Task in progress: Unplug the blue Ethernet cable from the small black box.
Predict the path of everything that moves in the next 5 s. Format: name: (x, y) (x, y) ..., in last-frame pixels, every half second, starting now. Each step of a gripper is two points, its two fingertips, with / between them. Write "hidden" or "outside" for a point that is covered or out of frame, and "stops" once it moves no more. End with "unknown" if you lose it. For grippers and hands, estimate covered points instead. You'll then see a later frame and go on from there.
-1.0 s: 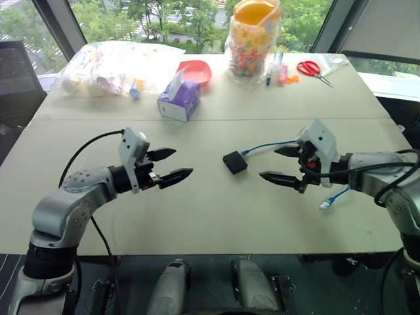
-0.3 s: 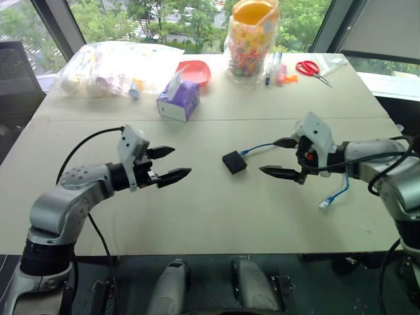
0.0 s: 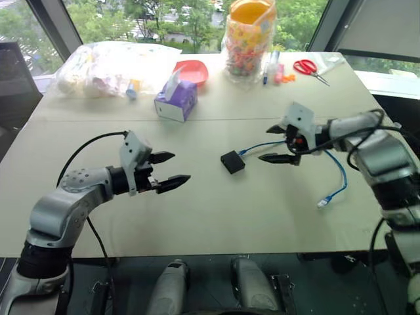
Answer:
small black box: (232, 162) (230, 162) (219, 163) (208, 149) (197, 138) (190, 148) (184, 157) (185, 159) (186, 162) (185, 166) (182, 171)
blue Ethernet cable: (308, 161) (305, 158) (297, 157) (292, 152) (285, 149) (279, 155) (274, 161) (274, 163) (274, 165) (291, 167) (312, 171)
left gripper: (175, 155)/(191, 176) (173, 157)/(190, 179) (171, 156)/(189, 177) (180, 144)/(196, 162) (186, 133)/(203, 148) (187, 143)/(194, 157) (188, 153)/(187, 165) (190, 154)/(188, 167) (191, 157)/(190, 169) (189, 161)/(188, 174) (187, 166)/(185, 179)
right gripper: (266, 131)/(258, 157) (241, 139)/(242, 164) (228, 153)/(229, 159) (220, 139)/(221, 145) (211, 127)/(211, 134) (212, 135)/(211, 152) (211, 142)/(209, 168) (201, 150)/(196, 171) (201, 156)/(199, 166) (222, 156)/(219, 164) (247, 156)/(245, 161)

